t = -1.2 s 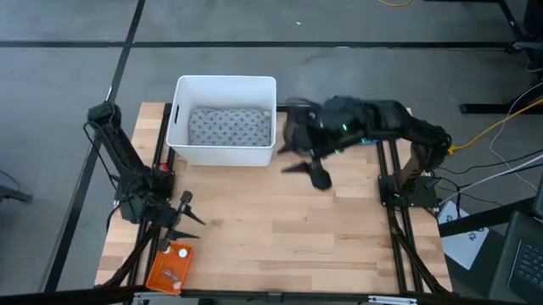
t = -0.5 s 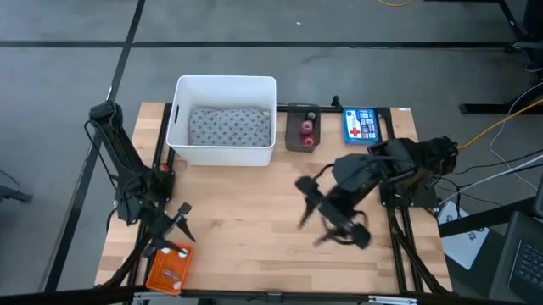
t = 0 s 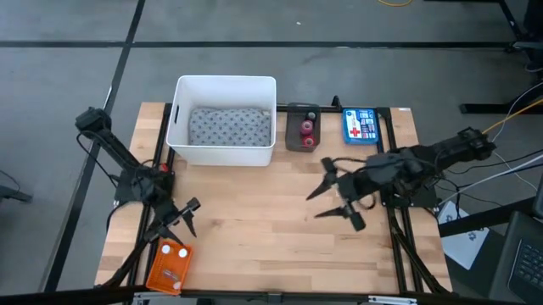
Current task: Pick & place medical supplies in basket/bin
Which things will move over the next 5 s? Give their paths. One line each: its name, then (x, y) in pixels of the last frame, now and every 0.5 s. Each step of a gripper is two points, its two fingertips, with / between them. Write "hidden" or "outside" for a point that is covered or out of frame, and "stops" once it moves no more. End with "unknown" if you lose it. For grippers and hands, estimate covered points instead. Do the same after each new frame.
robot's left gripper: (194, 239)/(184, 248) (216, 220)/(209, 230) (216, 203)/(209, 213) (208, 191)/(203, 201) (212, 186)/(208, 196) (215, 178)/(214, 188) (215, 171)/(215, 181) stops
robot's right gripper: (313, 218)/(306, 202) (333, 206)/(329, 191) (350, 210)/(344, 197) (351, 206)/(346, 193) (344, 203)/(341, 191) (342, 201)/(340, 189) (354, 209)/(347, 197) (351, 206)/(345, 193) stops

